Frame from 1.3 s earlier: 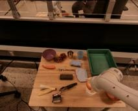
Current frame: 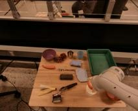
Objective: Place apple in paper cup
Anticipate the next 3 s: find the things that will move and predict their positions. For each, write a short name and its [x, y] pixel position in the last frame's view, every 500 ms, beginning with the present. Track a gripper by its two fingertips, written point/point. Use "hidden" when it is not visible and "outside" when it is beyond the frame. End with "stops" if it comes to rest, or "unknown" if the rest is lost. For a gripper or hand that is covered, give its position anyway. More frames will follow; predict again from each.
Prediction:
red-orange apple: [91, 85] [92, 88] [92, 89] [91, 89] [90, 88] [90, 89] [91, 89]
robot gripper: [90, 81]/[92, 89] [91, 84]/[93, 92] [91, 85]/[93, 94] [90, 84]/[93, 93] [89, 82]/[92, 93] [87, 78]/[92, 95] [86, 78]/[91, 96]

